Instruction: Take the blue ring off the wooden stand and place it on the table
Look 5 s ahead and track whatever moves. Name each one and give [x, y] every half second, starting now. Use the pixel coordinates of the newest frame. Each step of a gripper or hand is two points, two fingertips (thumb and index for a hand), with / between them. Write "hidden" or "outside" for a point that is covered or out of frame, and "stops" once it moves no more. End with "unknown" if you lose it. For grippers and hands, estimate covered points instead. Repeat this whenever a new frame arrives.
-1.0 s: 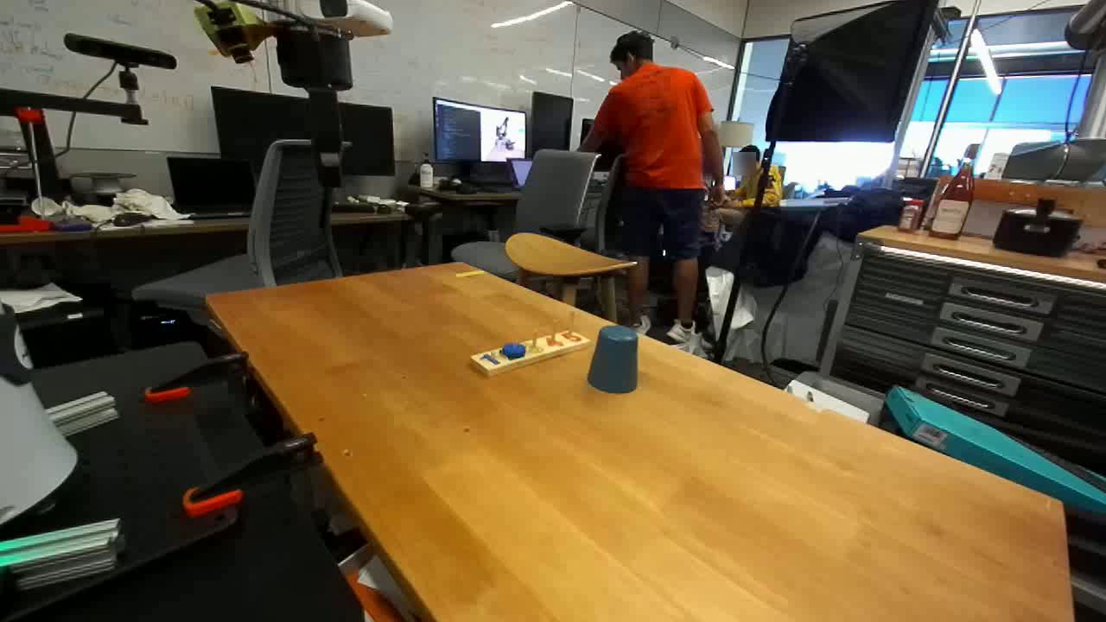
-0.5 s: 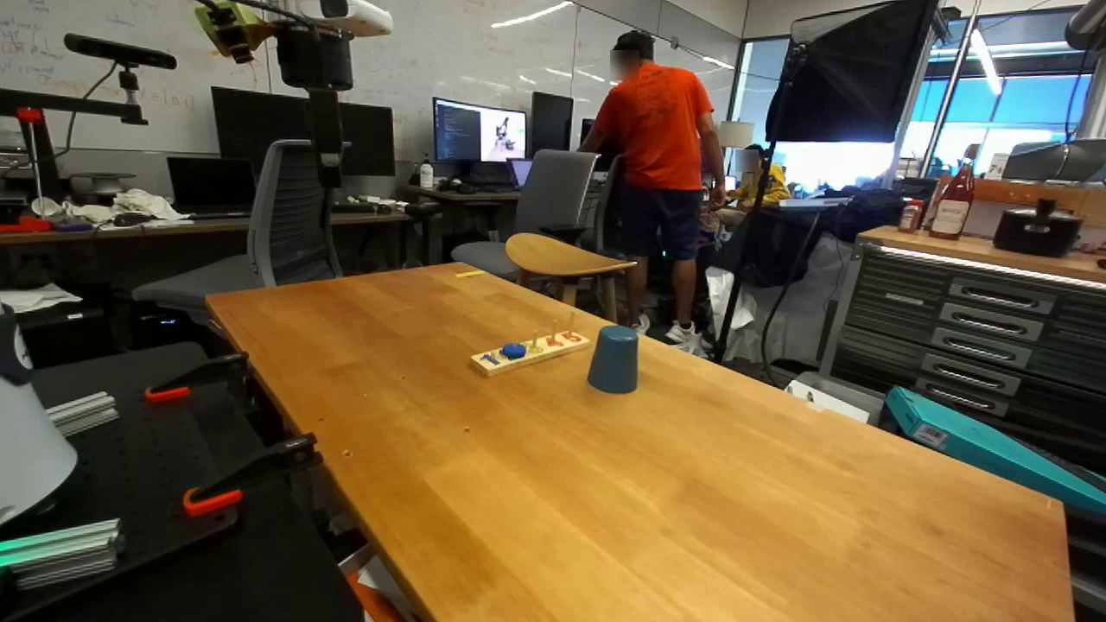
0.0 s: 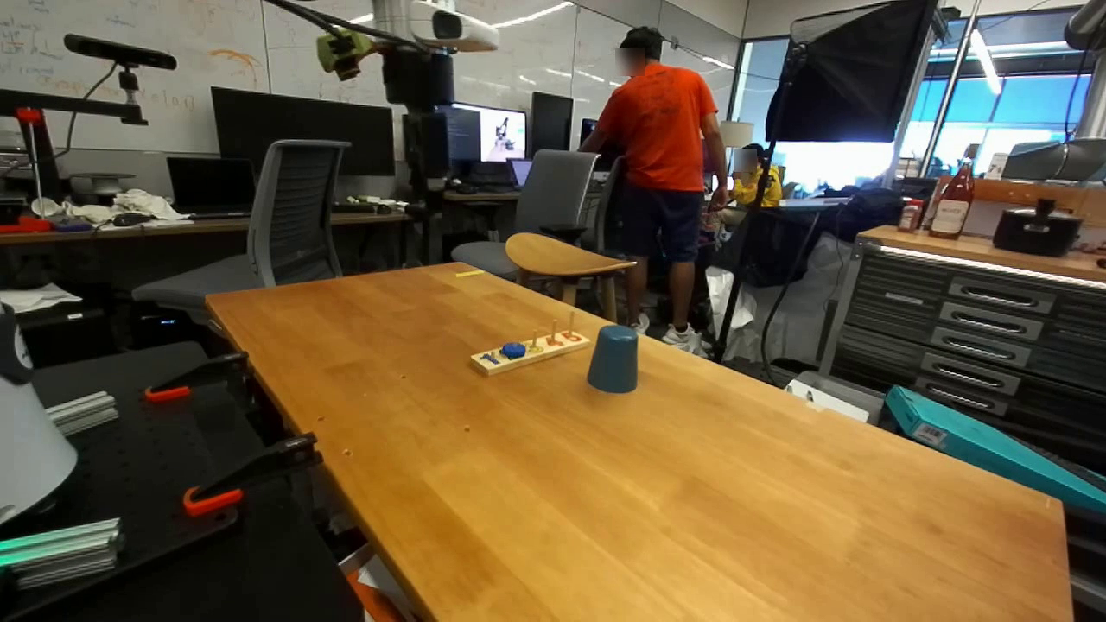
blue ring: [513, 351] [513, 351] [513, 351] [513, 351] [513, 351] [513, 351] [513, 351] [511, 349] [513, 348] [540, 333] [536, 362]
person's right hand: [714, 202]/[715, 209] [718, 200]/[719, 207] [715, 205]/[717, 212] [719, 211]/[721, 218] [722, 218]/[726, 225] [737, 216]/[739, 225] [717, 220]/[714, 229] [729, 218]/[726, 226] stops
gripper: [433, 211]/[420, 201] [510, 270]/[486, 253] [519, 288]/[495, 273] [519, 301]/[497, 285] [518, 329]/[498, 311] [513, 340]/[495, 322] [517, 350]/[501, 332] [514, 354]/[504, 342] [517, 354]/[511, 345] [542, 333]/[535, 325] [542, 367]/[536, 358]

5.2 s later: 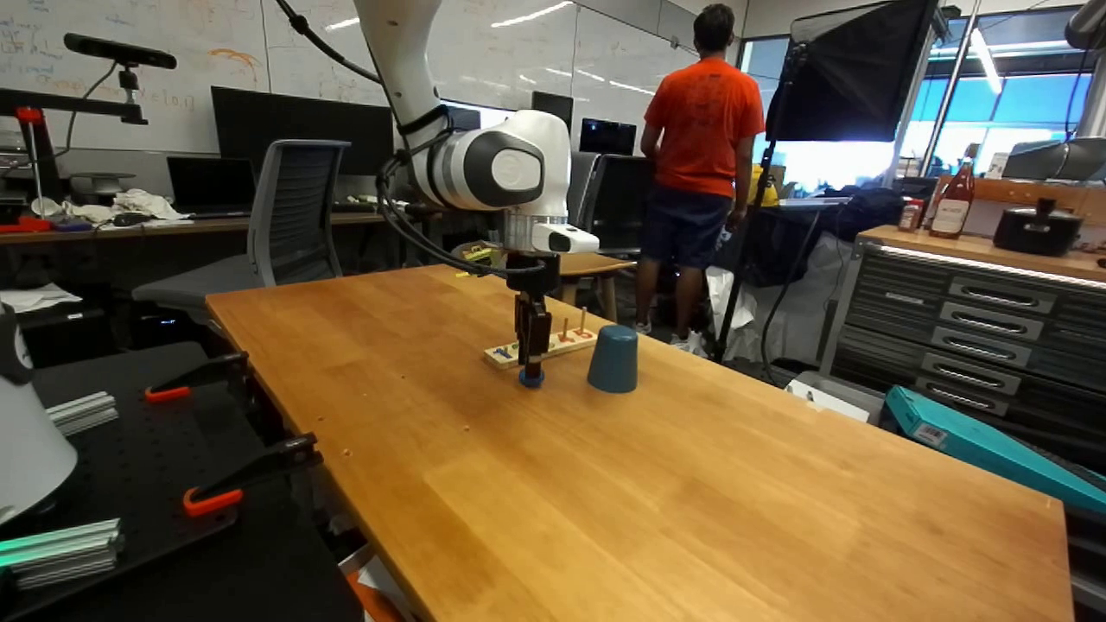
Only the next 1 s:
gripper: [533, 378]/[526, 366] [560, 316]/[542, 301] [565, 222]/[533, 212]

